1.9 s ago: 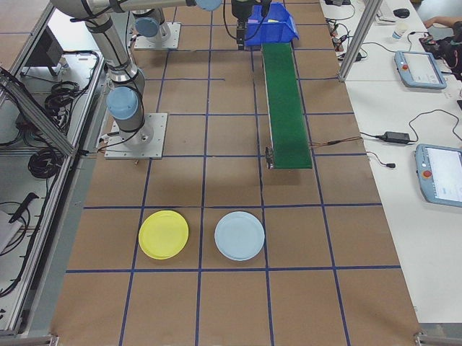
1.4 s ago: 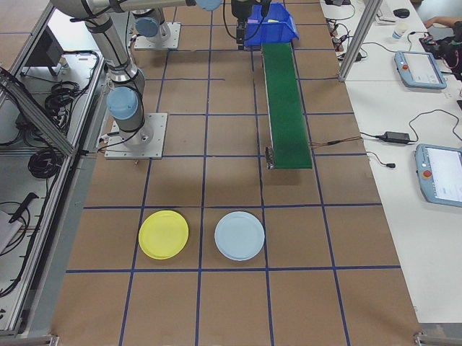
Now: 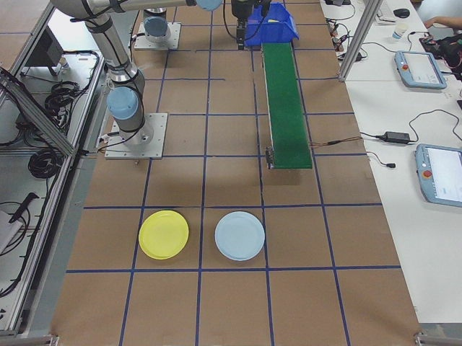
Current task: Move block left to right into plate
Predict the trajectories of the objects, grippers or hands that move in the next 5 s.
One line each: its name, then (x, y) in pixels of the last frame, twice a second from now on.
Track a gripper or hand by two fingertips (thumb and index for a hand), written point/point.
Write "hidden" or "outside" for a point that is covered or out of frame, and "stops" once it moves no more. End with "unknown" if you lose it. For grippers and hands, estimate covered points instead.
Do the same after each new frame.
purple block: hidden hidden hidden hidden hidden hidden (272, 22) (276, 42) (278, 53) (278, 57) (279, 61)
right gripper: (254, 19)/(256, 14) (254, 20)/(255, 15) (253, 20)/(255, 15) (253, 21)/(255, 16) (258, 19)/(261, 14) (263, 17)/(267, 11) (268, 22)/(272, 16) (271, 35)/(275, 29) (276, 29)/(280, 23) (277, 17)/(280, 11) (271, 18)/(274, 12)

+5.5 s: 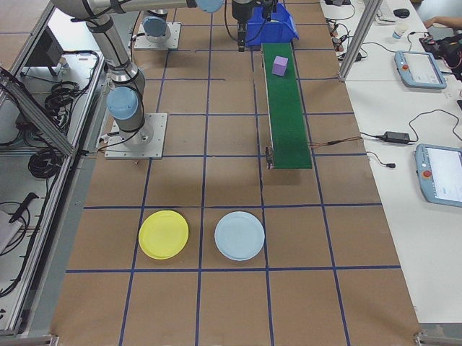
purple block: (280, 66) (280, 70) (281, 74) (282, 79) (283, 84) (283, 89) (284, 93) hidden hidden hidden (285, 116)
yellow block: hidden hidden hidden hidden hidden hidden (275, 24) (276, 36) (277, 50) (277, 53) (278, 56)
left gripper: (241, 52)/(241, 45) (242, 54)/(242, 47) (248, 70)/(248, 63) (253, 88)/(254, 80) (262, 108)/(263, 99) (273, 130)/(274, 119) (284, 151)/(284, 140) (287, 151)/(288, 140) (286, 141)/(287, 130) (286, 134)/(288, 122) (286, 126)/(288, 115)
right gripper: (266, 19)/(268, 13) (267, 20)/(269, 14) outside outside outside outside (271, 27)/(274, 19) (272, 31)/(276, 25) (274, 36)/(278, 30) outside outside
human hand: (429, 27)/(424, 26) (429, 27)/(424, 26) (429, 27)/(424, 26) (429, 27)/(424, 26) (429, 27)/(424, 26) (429, 27)/(424, 26) (429, 27)/(424, 26) (425, 19)/(420, 17) (419, 10)/(412, 7) (411, 14)/(404, 9) (404, 17)/(397, 11)

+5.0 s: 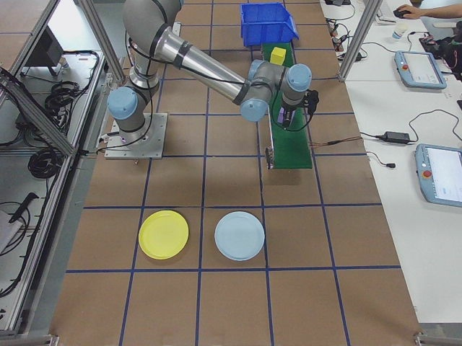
purple block: (285, 115) (286, 119) (287, 124) (288, 129) (289, 136) (289, 155) (260, 200) (241, 229) (237, 231) stops
yellow block: (278, 56) (279, 59) (279, 63) (280, 68) (281, 73) (281, 77) (282, 83) (282, 88) (283, 92) (283, 94) hidden
left gripper: (286, 126)/(288, 115) (288, 129)/(289, 117) (288, 133)/(290, 121) (288, 137)/(290, 126) (288, 143)/(290, 132) (286, 162)/(289, 150) (258, 208)/(261, 196) (240, 239)/(243, 225) (238, 244)/(241, 227) (244, 231)/(247, 214) (260, 197)/(263, 182)

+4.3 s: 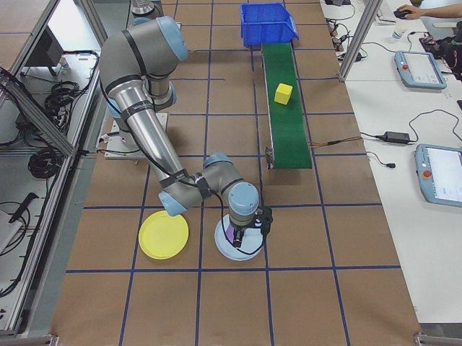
yellow block: (283, 94) hidden hidden hidden hidden (286, 126) (286, 130) (287, 135) (287, 140) (244, 173) (200, 207)
left gripper: (237, 247)/(240, 228) (253, 212)/(256, 196) (270, 177)/(272, 163) (283, 150)/(285, 137) (285, 145)/(287, 132) (287, 140)/(289, 127) (287, 141)/(289, 129) (286, 145)/(289, 132) (285, 148)/(289, 135) (241, 182)/(246, 169) (197, 216)/(202, 204)
human hand: (405, 17)/(398, 11) (400, 14)/(392, 9) (395, 10)/(386, 7) (392, 8)/(383, 6) (397, 12)/(389, 8) (403, 16)/(396, 11) stops

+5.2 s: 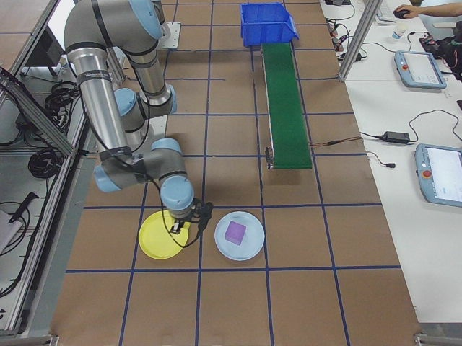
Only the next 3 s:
yellow block: (178, 224) (167, 228) (160, 230) stops
left gripper: (175, 233)/(180, 221) (159, 241)/(166, 227) (152, 245)/(160, 229) (163, 240)/(169, 225) (176, 226)/(181, 212) (206, 154)/(209, 143) (236, 82)/(237, 75)

